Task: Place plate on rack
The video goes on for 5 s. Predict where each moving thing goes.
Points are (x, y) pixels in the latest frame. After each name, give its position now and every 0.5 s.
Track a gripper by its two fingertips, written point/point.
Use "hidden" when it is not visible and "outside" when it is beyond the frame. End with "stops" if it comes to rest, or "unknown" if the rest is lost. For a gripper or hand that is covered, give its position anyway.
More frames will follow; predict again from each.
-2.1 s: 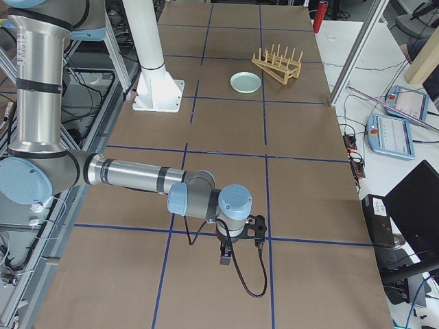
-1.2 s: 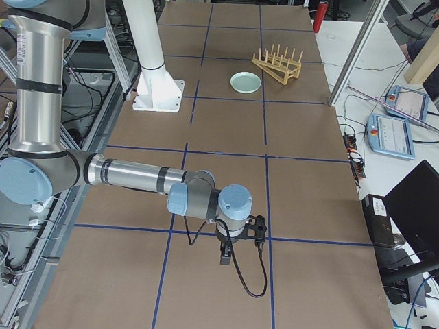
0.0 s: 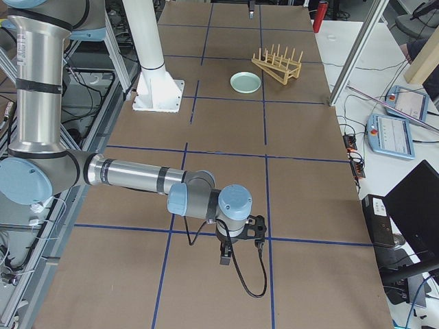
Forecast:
pale green plate: (246, 82) (246, 82) (246, 82) (246, 82) (246, 82) (247, 81) (253, 76) (259, 70) (270, 54) (280, 42) (284, 40)
robot's left gripper: (248, 22)/(250, 26) (242, 54)/(246, 60) (244, 79)/(247, 87) (247, 86)/(248, 95) (246, 90)/(247, 98) (244, 92)/(245, 98) (246, 93)/(246, 94) (262, 71)/(262, 71) (278, 42)/(278, 42) (290, 24)/(290, 24) (291, 25)/(291, 25)

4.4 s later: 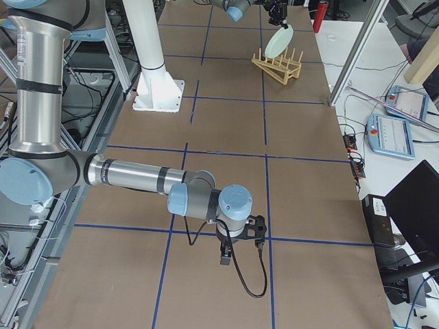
pale green plate: (279, 42) (283, 41) (287, 39) (291, 38) (293, 39) (295, 39) (295, 41) (294, 45) (293, 48) (292, 51) (292, 52)
robot's left gripper: (288, 26)/(289, 26) (292, 25)/(292, 25) (291, 27)/(291, 27) (293, 30)/(294, 29) (295, 31)/(296, 31) (297, 30)/(297, 29) (296, 33)/(296, 32) (295, 38)/(295, 37) (293, 42)/(293, 42) (292, 45)/(293, 44) (290, 43)/(293, 37)

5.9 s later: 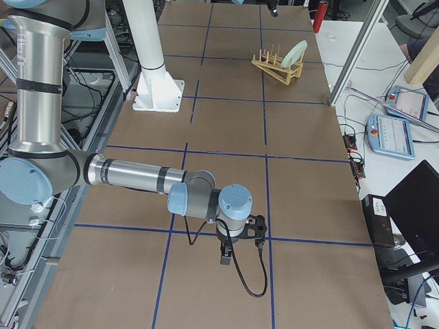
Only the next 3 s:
robot's left gripper: (270, 17)/(271, 19) (260, 3)/(258, 9) outside outside stops

